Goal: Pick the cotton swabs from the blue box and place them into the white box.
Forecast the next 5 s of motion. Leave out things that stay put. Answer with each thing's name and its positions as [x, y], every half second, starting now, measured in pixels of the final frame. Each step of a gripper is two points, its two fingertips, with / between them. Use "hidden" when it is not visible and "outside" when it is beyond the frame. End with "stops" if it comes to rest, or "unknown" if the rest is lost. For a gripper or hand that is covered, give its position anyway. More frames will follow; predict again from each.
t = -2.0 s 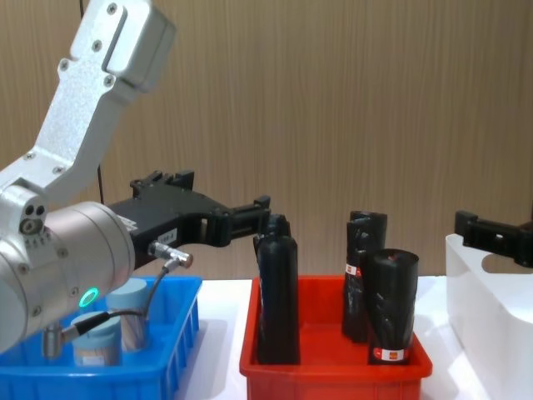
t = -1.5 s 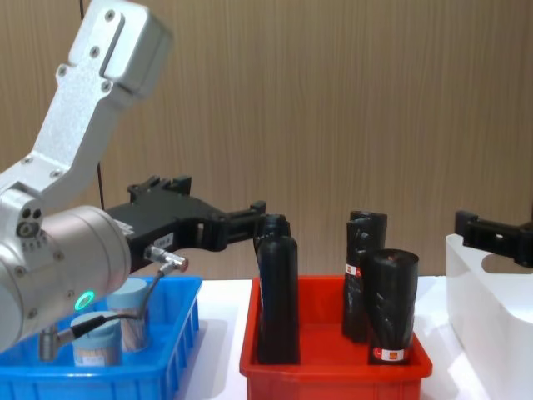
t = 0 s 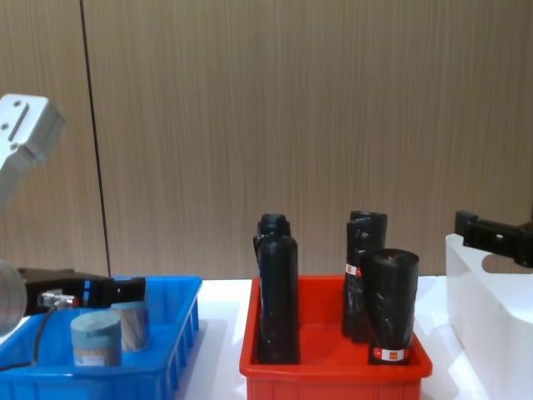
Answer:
clear swab jar with blue lid: [97, 348] [97, 348] [97, 348] [97, 348] [103, 326] [109, 304] [136, 273] [169, 239] [205, 227] [243, 230] [275, 233]
left gripper: [141, 288]/[70, 277] [138, 304]/[77, 294] [135, 321]/[83, 312] [132, 337]/[90, 330] [133, 315]/[91, 308] [135, 293]/[93, 287] [161, 262]/[121, 253] [192, 228]/[155, 217] [225, 215]/[189, 202] [259, 214]/[224, 201] [287, 215]/[253, 202]

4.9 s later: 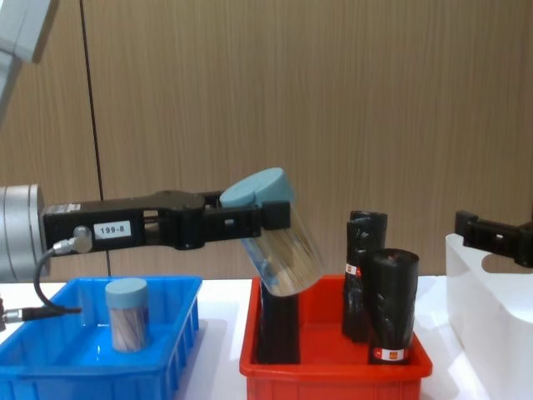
clear swab jar with blue lid: [273, 232] [283, 237] [288, 240] [289, 241] [289, 242] [289, 242] [289, 242] [289, 242] [289, 242] [283, 240] [292, 236]
left gripper: [286, 214]/[252, 201] [295, 220]/[260, 205] [299, 223]/[264, 208] [300, 224]/[265, 209] [301, 224]/[266, 209] stops
right gripper: [460, 223]/[531, 213] [457, 224]/[531, 212] [443, 230]/[514, 215] [408, 250]/[471, 227] [370, 272]/[424, 241] [335, 276]/[384, 241] [304, 283]/[352, 243] [278, 292]/[330, 248] [268, 290]/[317, 251] [262, 284]/[307, 252] [273, 278]/[314, 248]

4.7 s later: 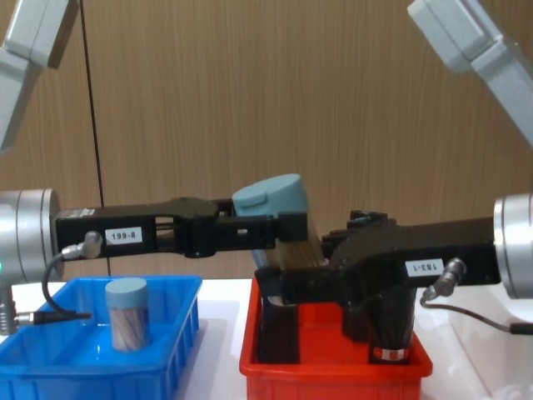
clear swab jar with blue lid: [280, 239] [300, 233] [381, 228] [473, 211] [520, 205] hidden hidden hidden hidden hidden hidden
left gripper: [303, 227]/[267, 208] [304, 227]/[269, 208] [304, 227]/[269, 208] [304, 227]/[269, 208] [304, 227]/[269, 208] [304, 227]/[269, 208] [304, 227]/[269, 208] [311, 239]/[268, 217] [314, 245]/[261, 219] [307, 242]/[248, 216] [295, 231]/[229, 205]
right gripper: [261, 282]/[303, 252] [281, 275]/[321, 245] [362, 264]/[401, 239] [451, 242]/[494, 224] [510, 234]/[528, 224] outside outside [516, 253]/[531, 249] [487, 248]/[531, 243] [466, 232]/[531, 224] [460, 224]/[531, 215]

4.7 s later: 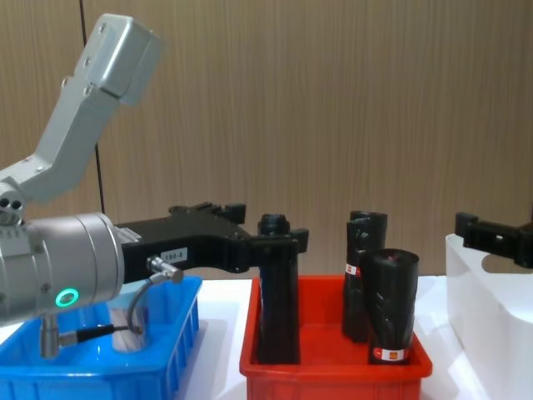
black garbage bag roll: [390, 313] [390, 313] [390, 313] [390, 313] [390, 313] [390, 313] [390, 313] [390, 313] [390, 313] [386, 312] [418, 255]
left gripper: [304, 240]/[242, 213] [288, 225]/[220, 199] [273, 210]/[199, 185] [267, 204]/[191, 179] stops
right gripper: [460, 224]/[531, 215] [460, 223]/[531, 214] [460, 223]/[531, 213] [459, 223]/[531, 213] [451, 230]/[524, 217] [429, 251]/[498, 234] [398, 271]/[463, 250] [370, 280]/[432, 257] [354, 283]/[403, 261] [356, 277]/[390, 262] [392, 212]/[426, 198]

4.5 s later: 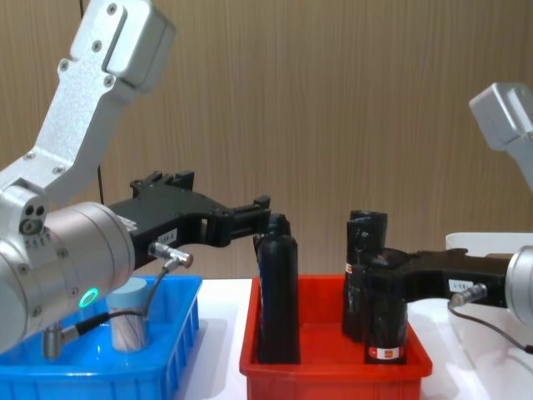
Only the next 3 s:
black garbage bag roll: [386, 312] [418, 255] [451, 198] [491, 148] [522, 167] [521, 219] [525, 279]
right gripper: [356, 277]/[390, 262] [392, 212]/[426, 198] [428, 148]/[463, 135] [470, 92]/[506, 82] [505, 118]/[531, 109] [500, 173]/[531, 166] [492, 194]/[531, 190]

